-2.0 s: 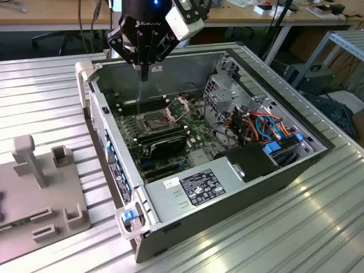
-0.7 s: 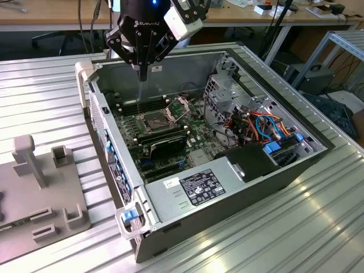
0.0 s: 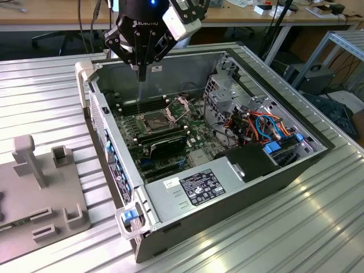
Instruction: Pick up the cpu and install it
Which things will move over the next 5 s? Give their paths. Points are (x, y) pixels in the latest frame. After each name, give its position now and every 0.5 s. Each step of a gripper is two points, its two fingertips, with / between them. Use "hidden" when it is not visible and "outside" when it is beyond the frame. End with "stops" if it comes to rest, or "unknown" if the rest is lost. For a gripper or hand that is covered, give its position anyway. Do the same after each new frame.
gripper: (141, 79)/(141, 79) (141, 79)/(141, 79) (140, 80)/(140, 80) (140, 80)/(140, 80) (139, 80)/(139, 80) (137, 80)/(137, 80) (134, 81)/(134, 81) (132, 81)/(132, 81) (132, 81)/(132, 81) (131, 81)/(131, 81) (128, 82)/(127, 82)

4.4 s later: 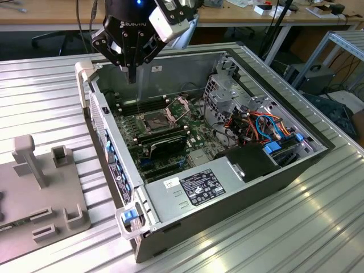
gripper: (131, 81)/(131, 81) (128, 82)/(128, 82) (124, 82)/(124, 82) (122, 83)/(122, 83) (121, 83)/(121, 83) (121, 83)/(121, 83) (119, 83)/(119, 83) (117, 83)/(117, 83) (117, 83)/(117, 83) (117, 83)/(116, 83) (112, 84)/(111, 84)

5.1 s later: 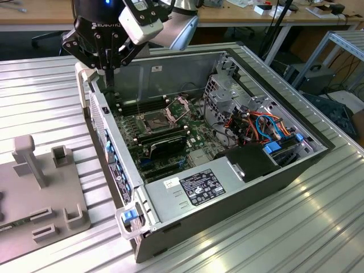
gripper: (110, 84)/(110, 84) (104, 85)/(104, 85) (99, 86)/(98, 86) (94, 87)/(94, 87) (90, 88)/(90, 88) (85, 88)/(85, 88) (78, 90)/(78, 90) (73, 90)/(73, 90) (72, 90)/(72, 91) stops

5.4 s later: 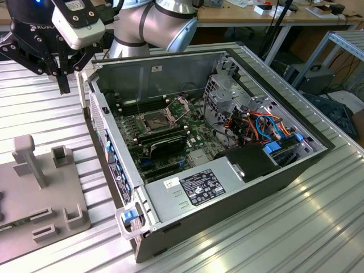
gripper: (66, 92)/(65, 92) (58, 93)/(58, 93) (51, 94)/(51, 94) (45, 95)/(44, 95) (37, 96)/(37, 96) (29, 98)/(29, 98) (14, 100)/(14, 100) outside outside outside outside

